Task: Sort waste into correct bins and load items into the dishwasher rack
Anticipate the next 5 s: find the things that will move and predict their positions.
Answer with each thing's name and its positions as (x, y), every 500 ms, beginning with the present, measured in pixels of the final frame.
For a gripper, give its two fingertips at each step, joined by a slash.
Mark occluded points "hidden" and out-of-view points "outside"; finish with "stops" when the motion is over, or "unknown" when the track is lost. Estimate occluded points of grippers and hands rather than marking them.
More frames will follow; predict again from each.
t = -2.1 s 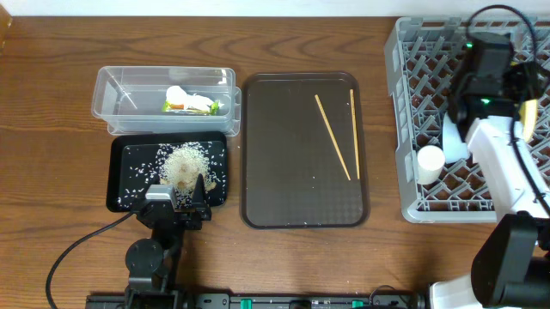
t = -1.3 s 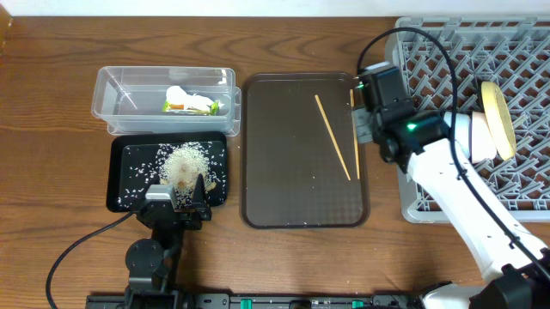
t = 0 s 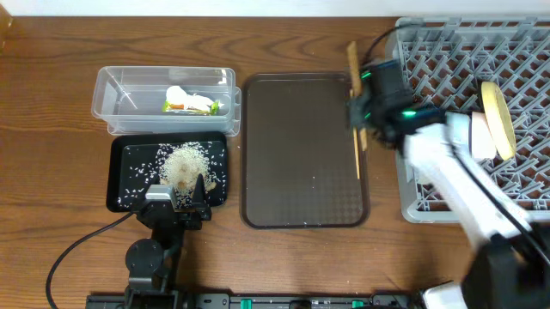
wooden chopstick: (357, 96) (424, 70) (419, 78) (416, 84) hidden hidden hidden hidden hidden hidden hidden
robot's right gripper: (362, 104)/(362, 104) (418, 79)/(425, 80) (360, 98)/(381, 96) (377, 84)/(377, 84) (395, 80)/(413, 85) (404, 87)/(413, 90) (407, 88)/(418, 92) (408, 85)/(409, 85) (411, 98)/(411, 98) (410, 101)/(429, 108) (409, 107)/(420, 111)

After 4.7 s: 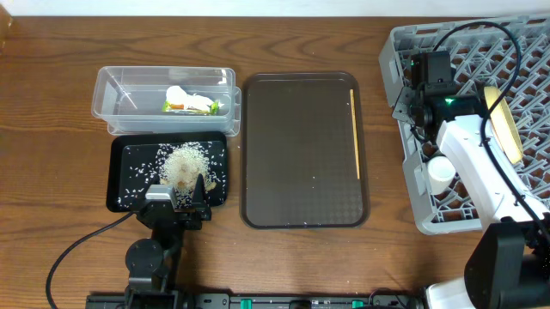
wooden chopstick: hidden hidden hidden hidden (422, 96) (426, 109) (425, 122) (423, 134) stops
robot's right gripper: (409, 105)/(424, 110) (408, 107)/(420, 111) (408, 109)/(413, 110) (420, 106)/(420, 106) (416, 108)/(416, 108) (425, 111)/(425, 111) (430, 121)/(430, 121) (455, 142)/(455, 142) (398, 119)/(413, 121) (354, 143)/(364, 143) (352, 146)/(360, 146)

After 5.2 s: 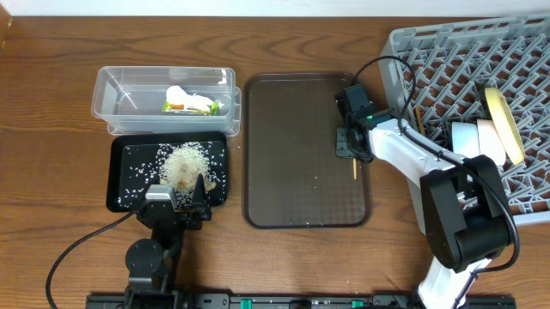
wooden chopstick: (353, 134) (356, 119) (391, 89) (412, 72) (412, 75) hidden (407, 83) stops
robot's right gripper: (354, 148)/(355, 148) (362, 128)/(362, 128) (418, 89)/(418, 89) (422, 99)/(423, 99) (395, 95)/(413, 93) (341, 150)/(380, 128) (393, 172)/(446, 145) (389, 182)/(441, 163) (375, 185)/(421, 168) stops

